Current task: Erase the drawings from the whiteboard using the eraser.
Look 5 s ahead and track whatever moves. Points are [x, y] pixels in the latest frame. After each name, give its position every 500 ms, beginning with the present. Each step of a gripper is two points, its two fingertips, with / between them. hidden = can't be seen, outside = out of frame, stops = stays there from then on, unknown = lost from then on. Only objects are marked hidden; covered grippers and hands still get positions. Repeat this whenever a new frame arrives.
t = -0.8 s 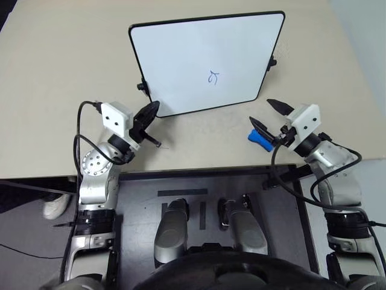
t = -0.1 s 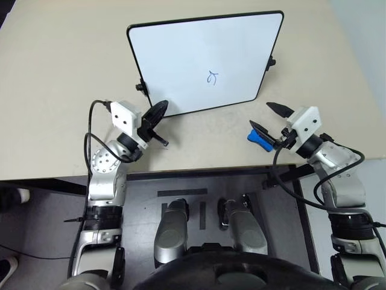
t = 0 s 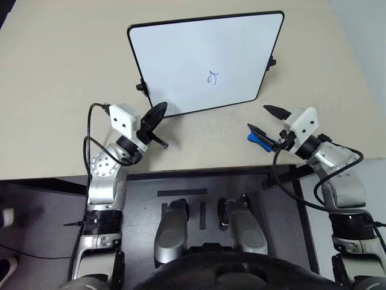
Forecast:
blue bone-shaped eraser: [261, 140] [261, 140] [265, 135] [262, 137] [234, 96] [219, 87] [214, 80] [215, 69] [221, 91] [242, 120] [255, 136]
left gripper: [165, 102]/[167, 104] [166, 112]/[168, 114] [172, 112]/[174, 114] [173, 111]/[175, 113] [176, 110]/[177, 112] [176, 109]/[178, 111] [176, 107]/[179, 108] stops
right gripper: [264, 106]/[248, 124] [261, 135]/[249, 152] [264, 132]/[253, 149] [258, 134]/[255, 137] [232, 96]/[230, 100] [218, 88]/[217, 92] [214, 81]/[212, 85] [214, 71]/[212, 75] [220, 93]/[218, 97] [241, 118]/[237, 123] [260, 117]/[249, 139]

